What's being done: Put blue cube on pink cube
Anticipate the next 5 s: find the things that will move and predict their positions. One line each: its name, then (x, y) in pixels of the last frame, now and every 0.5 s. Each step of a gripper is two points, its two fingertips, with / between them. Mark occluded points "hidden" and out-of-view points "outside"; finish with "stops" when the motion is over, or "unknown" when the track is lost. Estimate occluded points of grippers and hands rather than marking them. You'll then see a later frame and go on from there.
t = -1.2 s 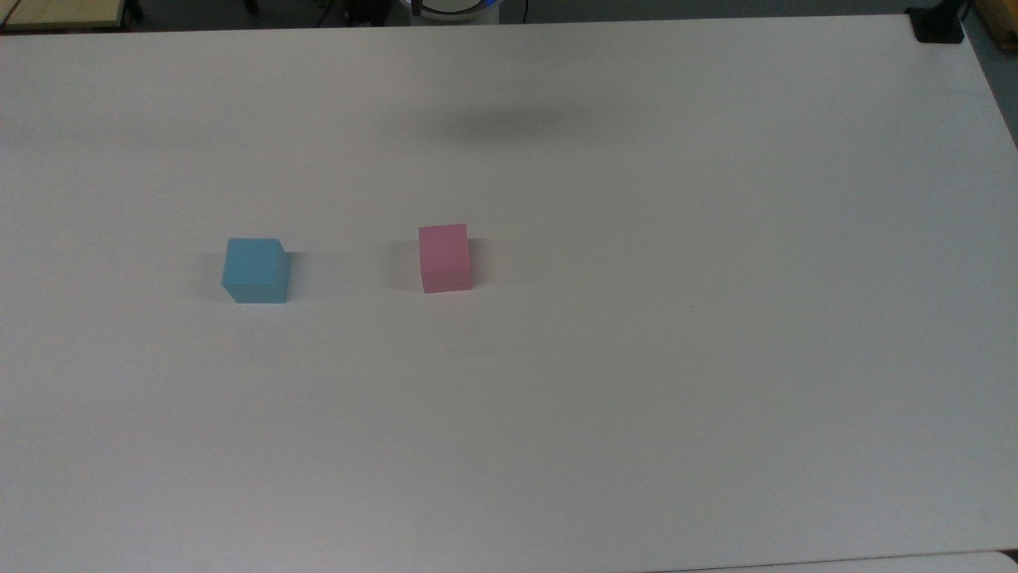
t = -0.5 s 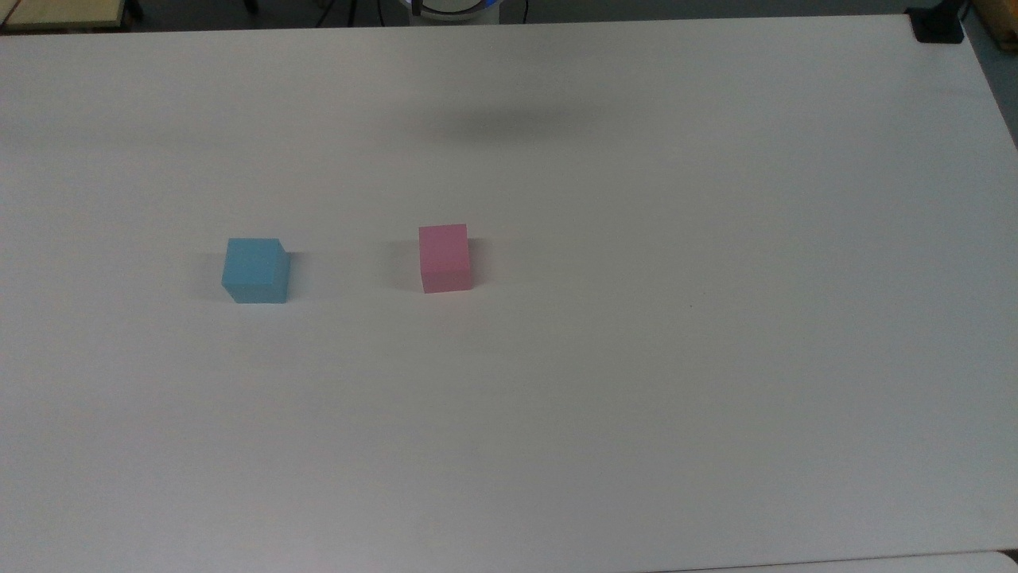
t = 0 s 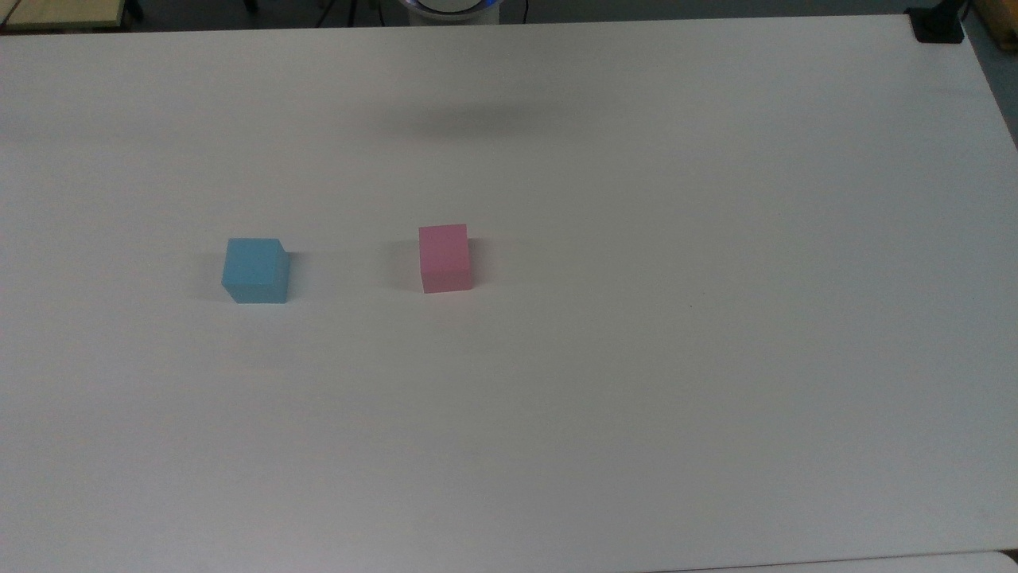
blue cube: (256, 271) (256, 271) (256, 271) (256, 271) (256, 271) (256, 271) (256, 271) (255, 271) (248, 269) (221, 226) (209, 170)
gripper: outside/(368, 4) (184, 19)/(274, 23) (155, 106)/(240, 111) (162, 148)/(248, 152) (202, 225)/(280, 226) (222, 260)/(296, 261) (219, 263)/(292, 265) (221, 262)/(292, 264) (239, 273)/(283, 275) (201, 233)/(250, 237) (190, 155)/(245, 159)

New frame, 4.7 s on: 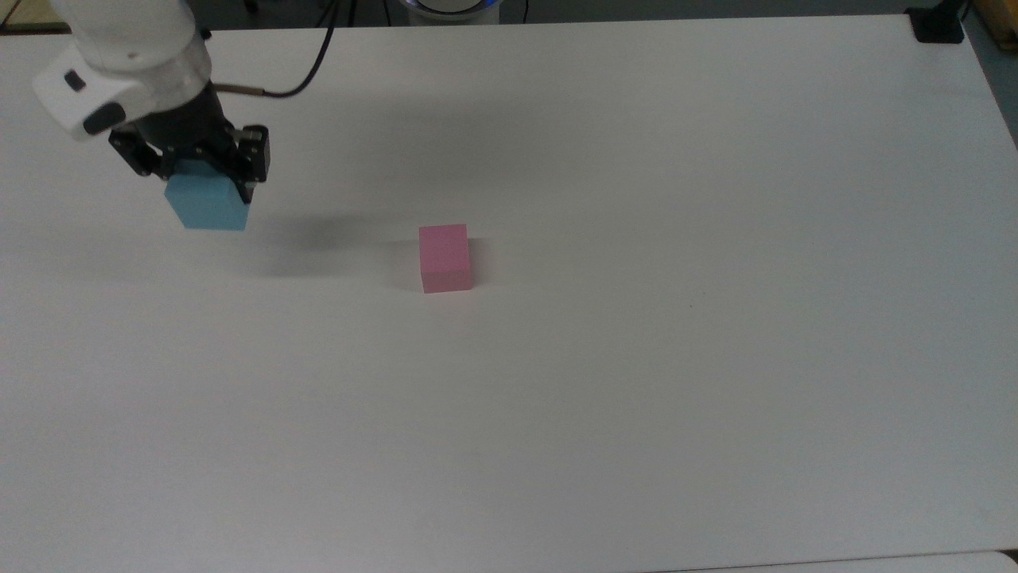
blue cube: (207, 193) (210, 158) (362, 139) (414, 147) (442, 173) (441, 213) (442, 227) (442, 233) stops
gripper: (194, 197)/(246, 201) (193, 157)/(248, 160) (331, 145)/(388, 145) (420, 137)/(477, 136) (419, 182)/(469, 182) (419, 221)/(466, 221) (420, 231)/(466, 231) (421, 238)/(467, 237) (406, 234)/(479, 234) (392, 194)/(471, 195) (353, 63)/(447, 68)

